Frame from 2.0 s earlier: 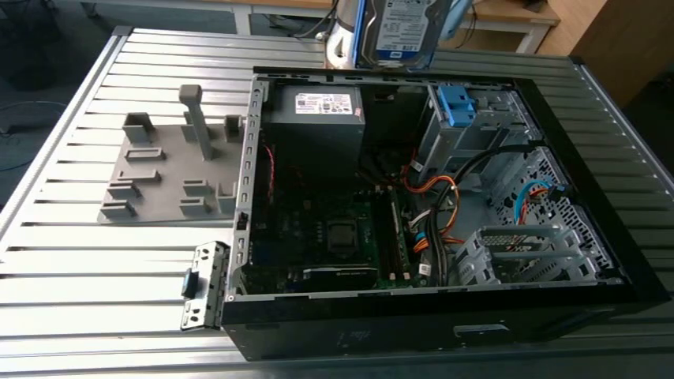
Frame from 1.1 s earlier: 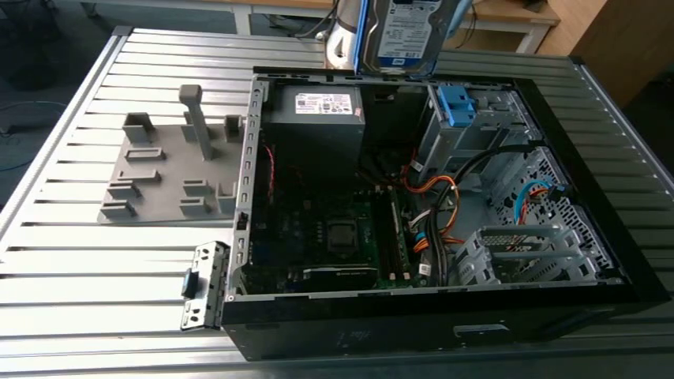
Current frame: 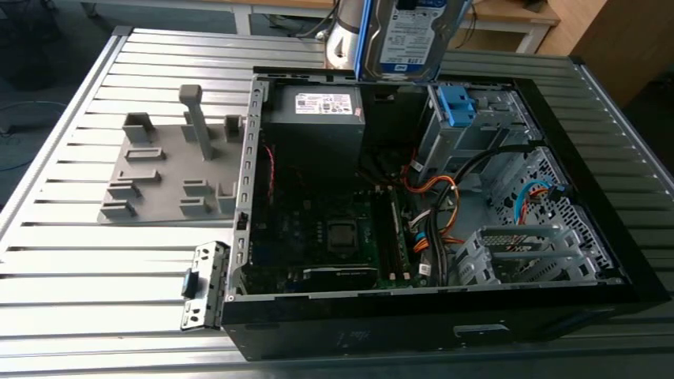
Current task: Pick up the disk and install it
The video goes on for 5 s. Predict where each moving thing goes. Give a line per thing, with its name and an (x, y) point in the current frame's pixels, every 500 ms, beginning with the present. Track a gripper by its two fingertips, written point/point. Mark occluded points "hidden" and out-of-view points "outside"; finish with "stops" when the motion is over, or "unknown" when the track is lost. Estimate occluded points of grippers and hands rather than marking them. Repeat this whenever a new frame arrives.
hard disk in blue caddy: (406, 29) (408, 32) (409, 35) (411, 37) (412, 39) (413, 41) (414, 43) (415, 45) (417, 47) stops
gripper: outside/(404, 8) outside/(406, 11) (402, 0)/(407, 13) (403, 2)/(408, 16) (405, 5)/(410, 18) (406, 7)/(411, 20) (407, 9)/(412, 23) (408, 11)/(413, 25) (409, 13)/(414, 27) stops

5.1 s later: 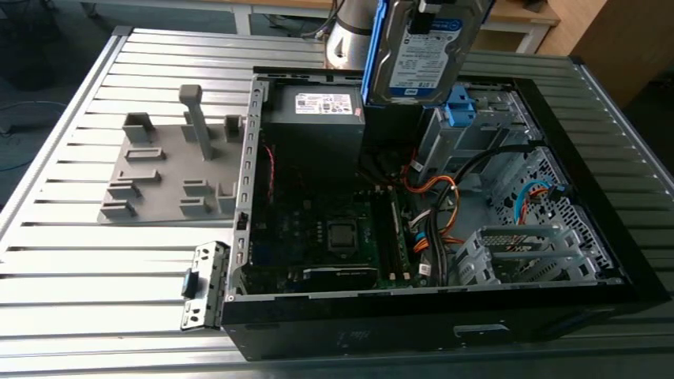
hard disk in blue caddy: (419, 52) (421, 54) (422, 56) (423, 58) (425, 60) (426, 62) (428, 65) (429, 67) (431, 69) stops
gripper: (412, 17)/(417, 32) (413, 19)/(418, 34) (414, 21)/(420, 36) (415, 23)/(421, 38) (416, 25)/(422, 40) (418, 29)/(424, 44) (420, 31)/(426, 47) (421, 34)/(427, 49) (422, 36)/(428, 51) (423, 38)/(430, 54) (425, 40)/(431, 56)

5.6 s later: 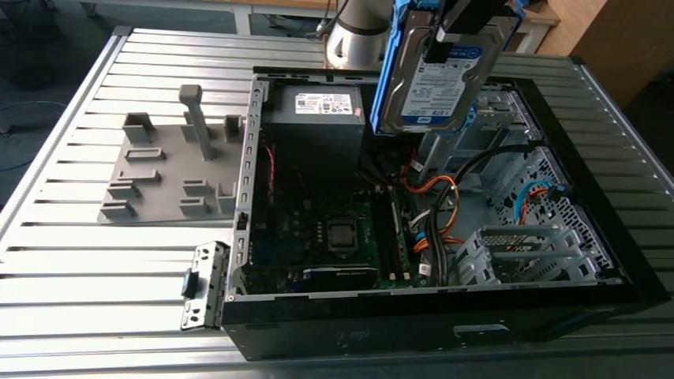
hard disk in blue caddy: (436, 75) (438, 77) (439, 81) (442, 86) (444, 90) (445, 93) (448, 98) (449, 102) (450, 106) (452, 110) (454, 114)
gripper: (426, 43)/(433, 59) (428, 45)/(434, 62) (430, 49)/(437, 66) (432, 54)/(439, 72) (433, 59)/(441, 77) (435, 63)/(442, 81) (437, 67)/(444, 86) (438, 71)/(446, 90) (440, 75)/(448, 94) (442, 78)/(450, 98) (443, 82)/(451, 103)

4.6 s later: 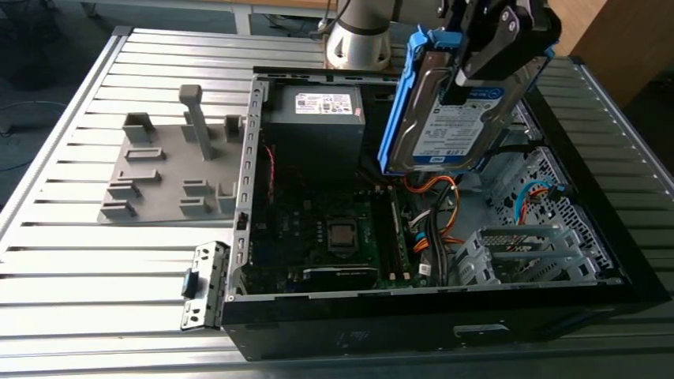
hard disk in blue caddy: (453, 111) (454, 115) (455, 119) (457, 125) (459, 131) (461, 137) (462, 143) (464, 149) (466, 156) (468, 162) (470, 170)
gripper: (442, 79)/(450, 99) (443, 83)/(452, 103) (445, 89)/(454, 110) (449, 100)/(458, 122) (452, 108)/(461, 131) (452, 107)/(460, 131) (453, 111)/(461, 136) (455, 118)/(463, 143) (457, 123)/(464, 149) (459, 128)/(466, 154) (463, 138)/(470, 166)

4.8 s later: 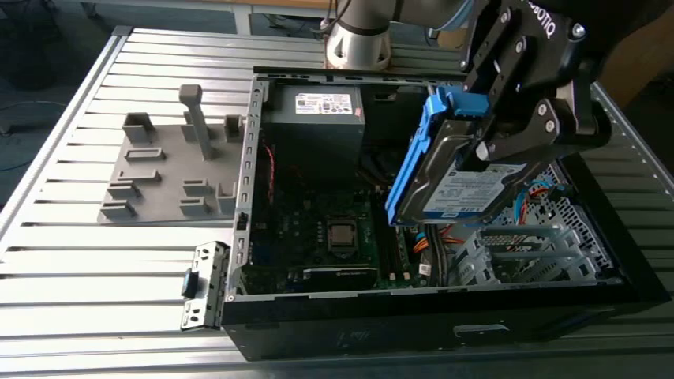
hard disk in blue caddy: (469, 166) (471, 175) (474, 184) (476, 190) (478, 193) (482, 193) (495, 193) (515, 194) (531, 195) (543, 196) (555, 197)
gripper: (461, 134)/(469, 161) (465, 144)/(473, 172) (468, 152)/(476, 181) (470, 159)/(479, 189) (471, 161)/(480, 192) (472, 162)/(481, 192) (487, 162)/(497, 192) (511, 163)/(522, 193) (527, 164)/(538, 193) (538, 161)/(549, 189) (557, 163)/(569, 191)

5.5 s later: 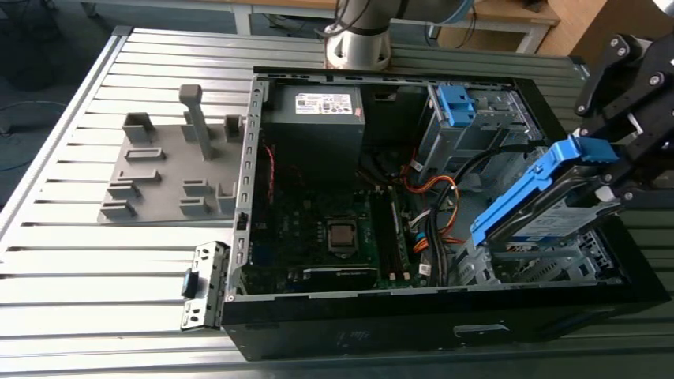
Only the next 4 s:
hard disk in blue caddy: (567, 198) (573, 197) (579, 197) (584, 196) (584, 196) (583, 198) (579, 201) (574, 204) (570, 208)
gripper: (564, 169)/(576, 197) (578, 169)/(590, 196) (585, 167)/(598, 194) (587, 167)/(600, 194) (587, 167)/(600, 194) (585, 168)/(598, 195) (582, 172)/(594, 198) (577, 177)/(589, 203) (572, 181)/(584, 207)

